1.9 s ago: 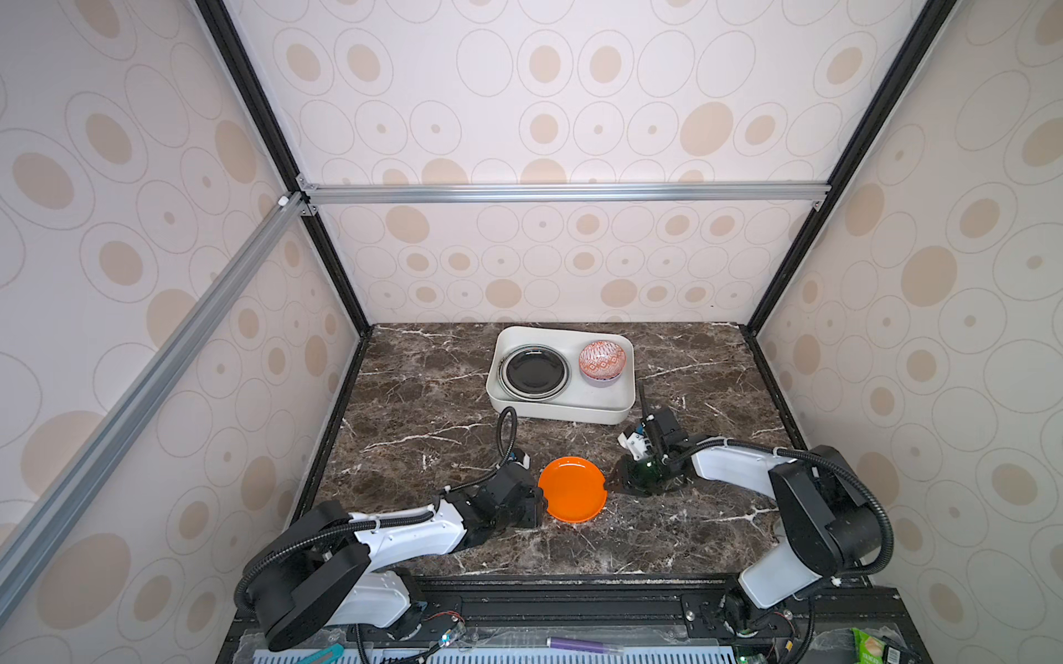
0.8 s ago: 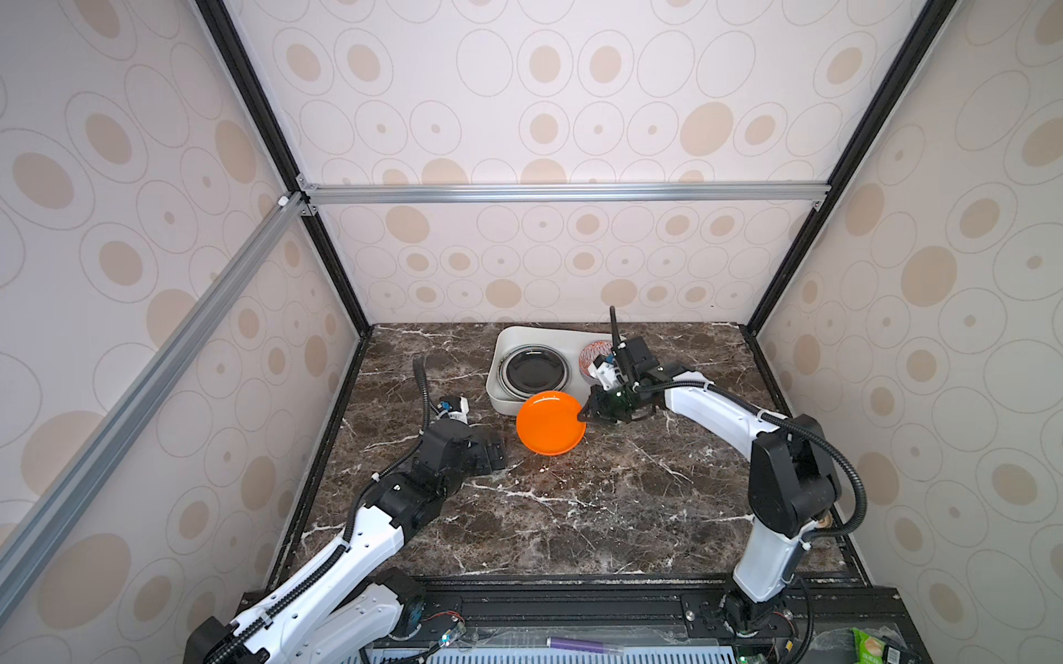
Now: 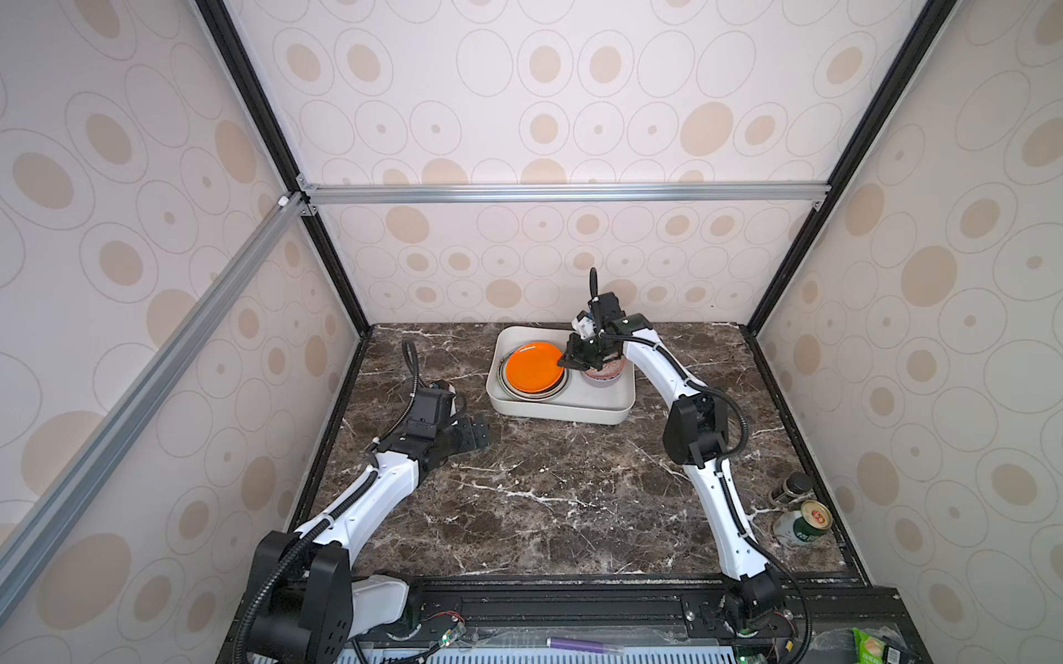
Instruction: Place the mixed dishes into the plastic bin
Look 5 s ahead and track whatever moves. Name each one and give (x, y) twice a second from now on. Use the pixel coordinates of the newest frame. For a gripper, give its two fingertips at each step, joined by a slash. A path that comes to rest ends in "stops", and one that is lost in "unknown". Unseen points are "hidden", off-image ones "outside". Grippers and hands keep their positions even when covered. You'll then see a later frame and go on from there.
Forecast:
robot's right gripper: (557, 360)/(559, 361) (552, 362)/(564, 367) (564, 354)/(576, 358) (585, 391)/(593, 393) (569, 377)/(573, 378) (561, 368)/(565, 369) (562, 372)/(570, 374) (563, 372)/(569, 374) (558, 366)/(562, 368) (558, 365)/(565, 368) (608, 393)/(630, 394)

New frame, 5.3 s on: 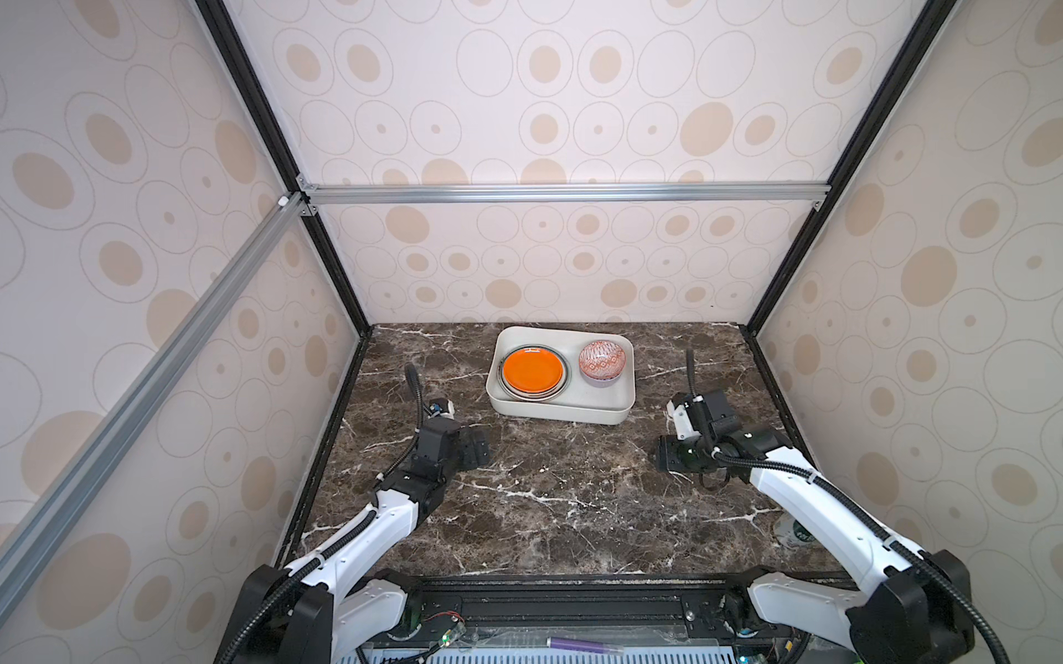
orange plate: (533, 370) (533, 370) (533, 370) (532, 371) (529, 390) (531, 417) stops
white plastic bin: (561, 375) (561, 375) (561, 375) (560, 376) (560, 394) (563, 420) stops
black plate with silver rim: (533, 372) (533, 372) (533, 372) (532, 373) (530, 392) (531, 417) stops
pink patterned bowl: (601, 362) (601, 362) (601, 362) (600, 362) (600, 379) (606, 403) stops
robot's left gripper: (444, 442)/(485, 436) (470, 382)/(500, 379) (473, 380)/(494, 377) (489, 381)/(490, 381) (482, 403)/(483, 403) (479, 433)/(488, 432) (424, 399)/(469, 394) (393, 434)/(438, 429) (395, 418)/(437, 414) stops
robot's right gripper: (649, 454)/(673, 455) (639, 417)/(657, 419) (623, 400)/(639, 403) (625, 398)/(631, 399) (628, 412)/(631, 413) (637, 445)/(648, 448) (652, 422)/(693, 425) (658, 422)/(700, 418) (672, 417)/(713, 415) stops

